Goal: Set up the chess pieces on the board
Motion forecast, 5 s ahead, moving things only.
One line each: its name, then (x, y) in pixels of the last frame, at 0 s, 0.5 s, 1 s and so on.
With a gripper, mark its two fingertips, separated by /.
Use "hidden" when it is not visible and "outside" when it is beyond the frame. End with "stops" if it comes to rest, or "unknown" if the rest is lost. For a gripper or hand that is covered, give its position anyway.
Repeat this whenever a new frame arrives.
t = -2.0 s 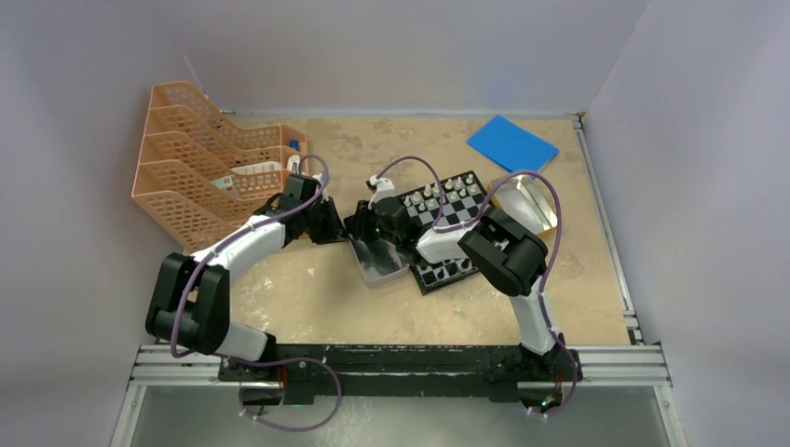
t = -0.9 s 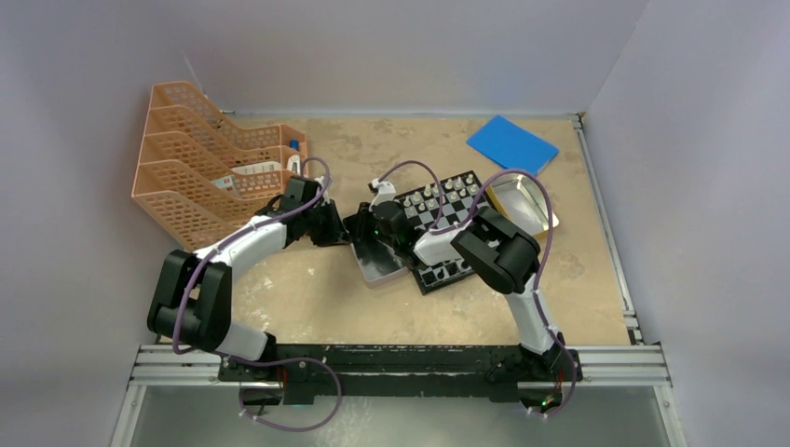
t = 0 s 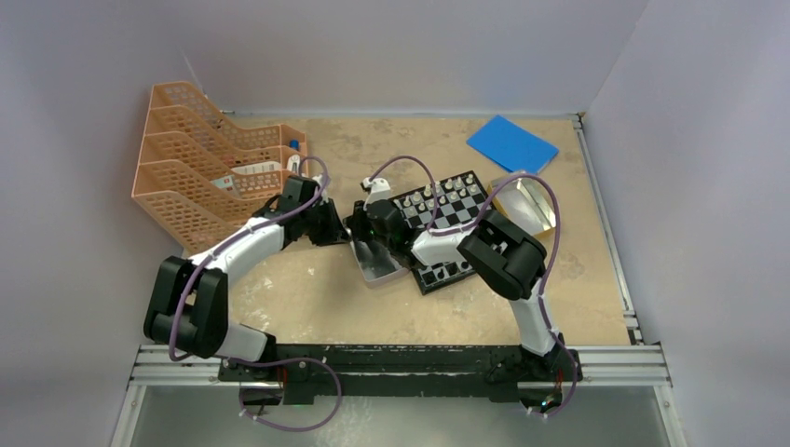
robot's left gripper: (346, 240)/(349, 239) (345, 242)/(348, 241) (345, 243)/(348, 242) (345, 241)/(348, 241) (344, 242)/(347, 241) (338, 244)/(342, 243) stops
robot's right gripper: (349, 222)/(355, 220) (347, 214)/(352, 213) (349, 217)/(355, 216) (351, 214)/(353, 213) (353, 214)/(353, 214) (354, 217)/(358, 216) (350, 215)/(355, 213) (349, 215)/(354, 213) (352, 215)/(353, 215) (360, 215)/(362, 214) (407, 218)/(409, 218)

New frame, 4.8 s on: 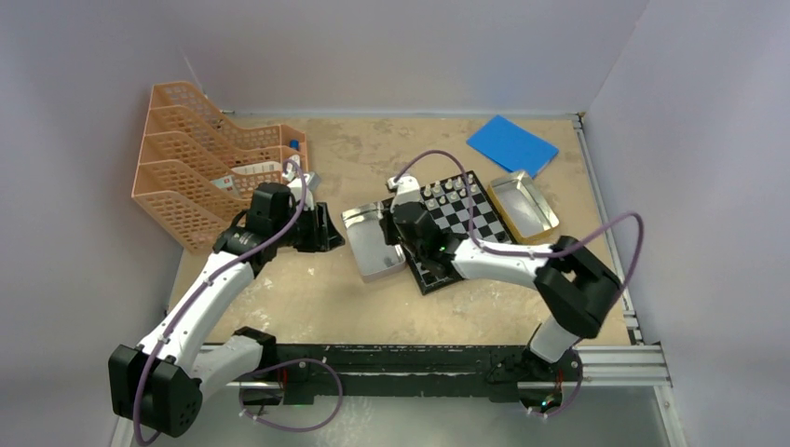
robot's left gripper: (330, 240)/(343, 241) (338, 243)/(349, 244) (348, 249)/(360, 251) stops
robot's right gripper: (381, 220)/(383, 220) (444, 217)/(445, 217) (473, 227)/(474, 227) (485, 225)/(486, 226) (491, 234)/(492, 235) (496, 231)/(497, 232) stops

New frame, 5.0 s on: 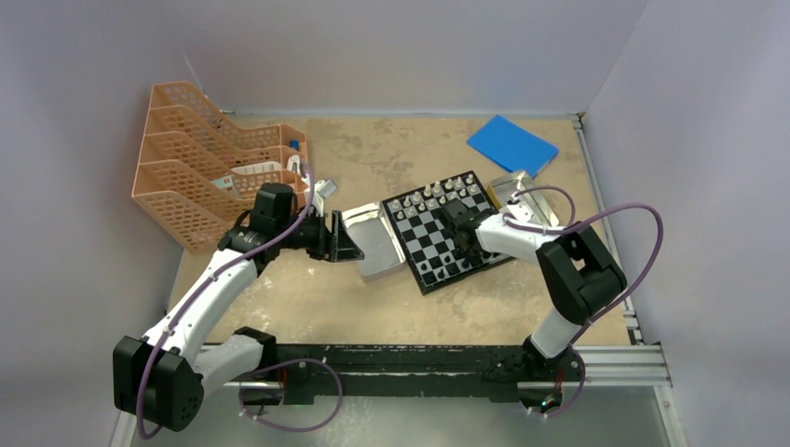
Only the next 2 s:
robot's left gripper: (349, 251)/(363, 255) (349, 251)/(363, 255) (346, 247)/(362, 252) (323, 216)/(345, 228) (320, 237)/(340, 247)
robot's right gripper: (497, 233)/(498, 235) (495, 225)/(501, 233) (480, 187)/(510, 208) (473, 193)/(505, 197) (460, 211)/(491, 212)

